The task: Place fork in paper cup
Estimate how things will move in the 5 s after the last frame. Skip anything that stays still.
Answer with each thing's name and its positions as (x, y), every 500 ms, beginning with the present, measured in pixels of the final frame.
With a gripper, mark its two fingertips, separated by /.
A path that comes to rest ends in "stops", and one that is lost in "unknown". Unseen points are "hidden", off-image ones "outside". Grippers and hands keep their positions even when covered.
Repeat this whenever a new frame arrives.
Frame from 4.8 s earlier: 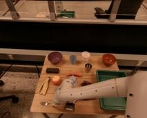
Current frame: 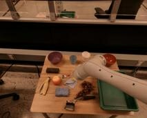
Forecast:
metal fork: (71, 78) (72, 77) (73, 76) (75, 74) (77, 73) (79, 72) (80, 70) (83, 62) (82, 54) (81, 51) (81, 49)
robot's right gripper: (71, 77)/(71, 76) (73, 76)/(73, 75) (74, 74)/(74, 73) (76, 73)/(76, 72) (77, 72)/(78, 71) (79, 71)/(80, 70) (79, 70)/(80, 69) (82, 62)/(82, 61) (85, 54)/(86, 53) (83, 52)/(84, 51) (82, 50)/(83, 49)

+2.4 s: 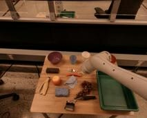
metal fork: (79, 72) (80, 71) (82, 63) (83, 56) (81, 52) (81, 50) stops
robot's right gripper: (79, 71)/(79, 70) (79, 70)/(80, 69) (81, 64)/(82, 63) (85, 55)/(85, 54) (84, 52)/(84, 51) (82, 50)/(83, 50) stops

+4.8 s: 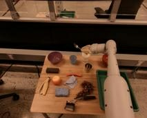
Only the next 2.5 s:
metal fork: (80, 49) (80, 49) (81, 50) (80, 52) (79, 55) (78, 58)
white paper cup: (86, 56) (86, 56) (86, 56) (85, 56) (84, 56) (82, 56)
robot's right gripper: (82, 49)/(82, 49) (82, 50)/(82, 49) (82, 51)/(83, 48) (81, 54)/(84, 46) stops

